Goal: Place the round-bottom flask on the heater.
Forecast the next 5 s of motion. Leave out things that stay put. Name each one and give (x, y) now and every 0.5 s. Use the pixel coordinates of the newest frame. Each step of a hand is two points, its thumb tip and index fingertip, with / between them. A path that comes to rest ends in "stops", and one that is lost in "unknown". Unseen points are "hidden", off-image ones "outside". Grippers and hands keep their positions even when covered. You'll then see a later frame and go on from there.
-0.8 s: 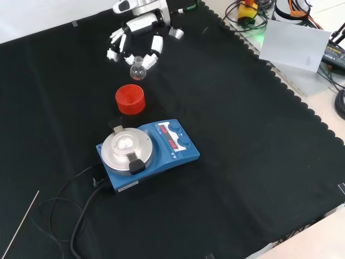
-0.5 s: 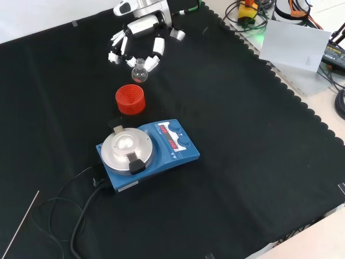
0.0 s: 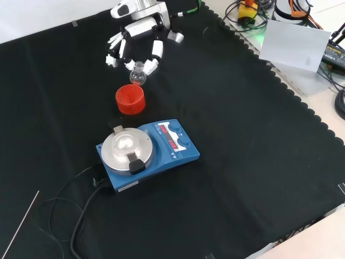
clear round-bottom glass flask: (138, 74) (132, 83) (127, 95) (123, 109) (120, 122) (120, 129) (124, 134) (124, 137) stops
white five-fingered robot hand: (145, 71)/(133, 68) (140, 78)/(127, 76) (135, 91)/(122, 88) (131, 105)/(118, 103) (128, 117)/(114, 116) (128, 124)/(114, 123) (132, 128)/(118, 128) (132, 131)/(118, 131) (131, 135)/(117, 134) (131, 135)/(117, 135) (126, 132)/(109, 136)

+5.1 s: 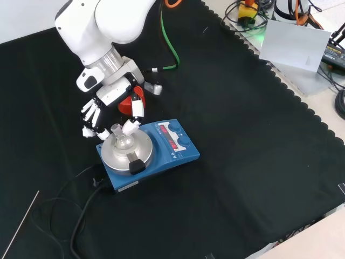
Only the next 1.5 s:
white five-fingered robot hand: (125, 132)/(107, 137) (129, 130)/(105, 134) (138, 116)/(112, 120) (147, 102)/(122, 105)

